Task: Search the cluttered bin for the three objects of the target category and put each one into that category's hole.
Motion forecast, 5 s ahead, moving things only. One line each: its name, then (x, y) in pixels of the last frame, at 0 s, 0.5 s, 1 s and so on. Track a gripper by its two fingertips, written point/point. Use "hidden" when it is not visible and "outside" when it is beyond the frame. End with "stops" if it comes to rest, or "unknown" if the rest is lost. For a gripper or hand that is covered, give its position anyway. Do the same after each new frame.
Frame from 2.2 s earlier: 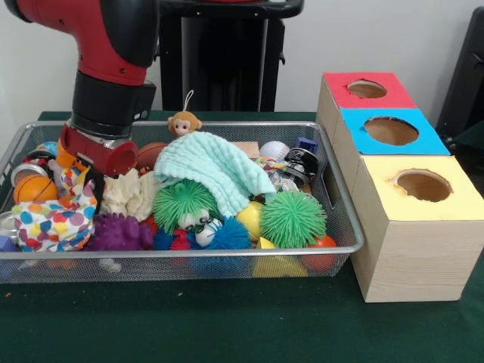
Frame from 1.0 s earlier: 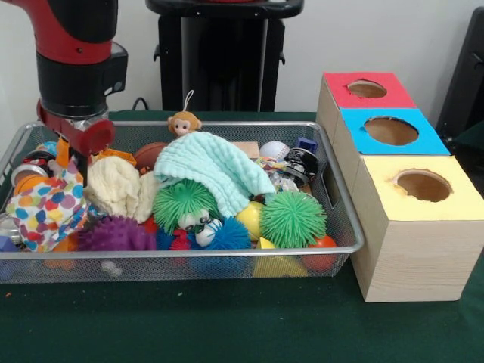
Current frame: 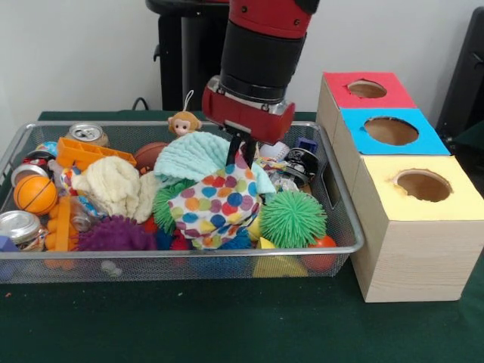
polka-dot cloth: (218, 204) (191, 210) (159, 211) (155, 214) (155, 216) (120, 212) (119, 210) (121, 210) (121, 210) (121, 211) (130, 216)
gripper: (226, 179)/(226, 179) (207, 185)/(207, 185) (167, 185)/(167, 185) (166, 188)/(163, 186) (170, 193)/(146, 178) (124, 183)/(103, 169) (41, 163)/(28, 149) (98, 167)/(79, 154) (116, 180)/(96, 168) (87, 199)/(68, 187) (107, 212)/(88, 200)

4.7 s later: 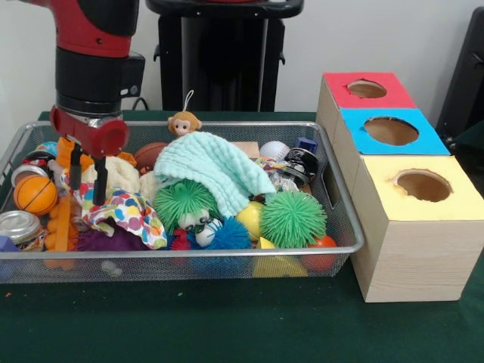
polka-dot cloth: (122, 212) (135, 219) (143, 230) (140, 228) (134, 220) (128, 215) stops
cream cloth: (118, 188) (118, 193) (118, 197) (118, 197) (118, 194) (118, 190) stops
gripper: (89, 201)/(70, 189) (123, 223)/(103, 212) (138, 244)/(116, 234) (132, 247)/(111, 237) (114, 225)/(94, 214) (116, 212)/(96, 201) (115, 203)/(94, 191) (111, 186)/(90, 175) (90, 183)/(71, 171) (102, 192)/(83, 180) (117, 214)/(99, 202)

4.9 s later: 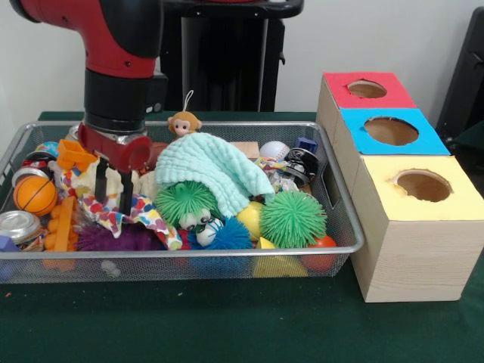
polka-dot cloth: (127, 215) (124, 216) (123, 213) (123, 213) (124, 214) (120, 211) (116, 207) (112, 203) (109, 202) (107, 205) (106, 206)
gripper: (116, 211)/(97, 200) (108, 214)/(90, 203) (79, 181)/(63, 170) (76, 177)/(61, 166) (104, 195)/(87, 184) (108, 203)/(92, 193) (102, 212)/(85, 203) (97, 226)/(80, 216) (97, 232)/(80, 222) (92, 229)/(88, 227) (90, 228)/(90, 228)

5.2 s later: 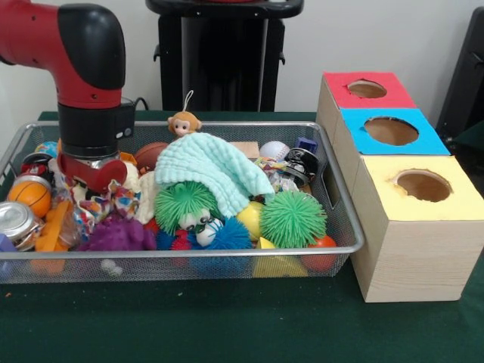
polka-dot cloth: (106, 205) (137, 204) (143, 195) (156, 193) (201, 195) (256, 192) (280, 188) (293, 173) (284, 175) (298, 168) (304, 173)
cream cloth: (119, 194) (130, 184) (127, 186) (128, 190) (142, 185) (162, 178) (174, 175) (184, 175) (183, 180) (203, 188) (220, 205)
gripper: (90, 228)/(90, 228) (98, 202)/(98, 202) (114, 168)/(114, 168) (121, 159)/(121, 159) (161, 159)/(161, 159) (214, 160)/(214, 160) (251, 154)/(251, 154) (263, 138)/(263, 138) (261, 133)/(261, 133) (272, 126)/(272, 126) (284, 127)/(284, 127)

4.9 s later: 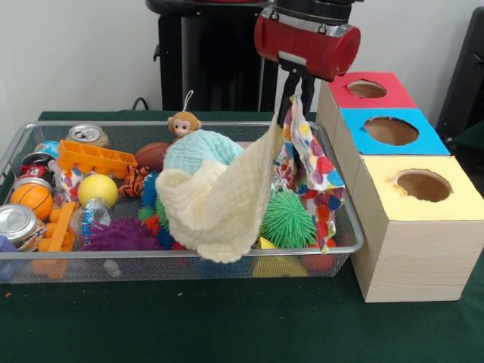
polka-dot cloth: (309, 170) (282, 185) (229, 315) (244, 333) stops
cream cloth: (220, 203) (218, 216) (223, 217) stops
gripper: (285, 125)/(285, 125) (287, 149)/(261, 138) (260, 161)/(230, 147) (222, 174)/(191, 161) (233, 177)/(202, 164) (171, 190)/(147, 178) (109, 193)/(90, 180) (139, 202)/(116, 189) (171, 217)/(147, 204) (142, 214)/(120, 201) (134, 206)/(112, 193)

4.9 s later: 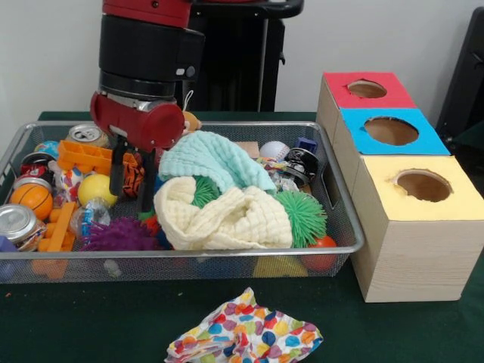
gripper: (134, 206)/(112, 193) (113, 205)/(92, 192) (101, 220)/(79, 206) (108, 233)/(85, 219) (110, 245)/(87, 231) (72, 223)/(51, 208) (50, 192)/(28, 177) (74, 192)/(50, 178) (119, 197)/(94, 183) (128, 204)/(104, 191) (130, 208)/(107, 195)

